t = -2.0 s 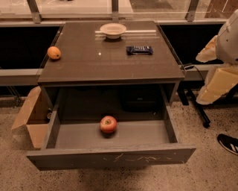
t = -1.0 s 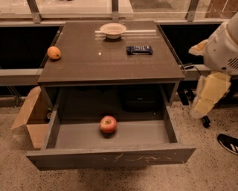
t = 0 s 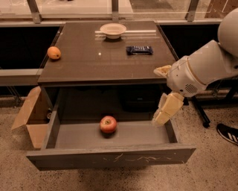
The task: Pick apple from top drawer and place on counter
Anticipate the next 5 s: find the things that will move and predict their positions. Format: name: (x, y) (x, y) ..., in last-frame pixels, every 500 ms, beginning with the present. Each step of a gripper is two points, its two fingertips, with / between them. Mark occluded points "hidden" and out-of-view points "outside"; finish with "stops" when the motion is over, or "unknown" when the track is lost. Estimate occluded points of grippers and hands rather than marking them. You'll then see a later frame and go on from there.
red apple: (108, 125) (108, 125) (108, 125) (108, 125) (108, 125) (108, 125) (108, 125) (108, 125) (108, 125) (109, 122) (110, 119)
robot gripper: (154, 71)/(154, 125) (151, 76)/(151, 128) (144, 85)/(144, 134) (137, 93)/(134, 139) (129, 95)/(126, 137) (122, 95)/(121, 135) (116, 95)/(117, 135) (111, 99)/(113, 135) (107, 104)/(110, 136) (105, 111)/(107, 132) (106, 110)/(107, 129)

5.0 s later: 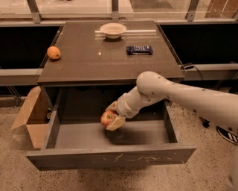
red apple: (110, 119) (120, 109) (129, 103) (127, 82) (125, 63) (125, 62) (129, 58) (137, 56) (144, 57) stops
robot gripper: (106, 110)/(107, 129) (116, 98)/(117, 120) (125, 91)/(126, 115) (122, 70)/(124, 95) (120, 50)/(123, 76) (120, 50)/(122, 74) (126, 47)/(126, 69) (137, 46)/(132, 66) (145, 48)/(138, 65) (146, 47)/(139, 64) (149, 44)/(140, 65)

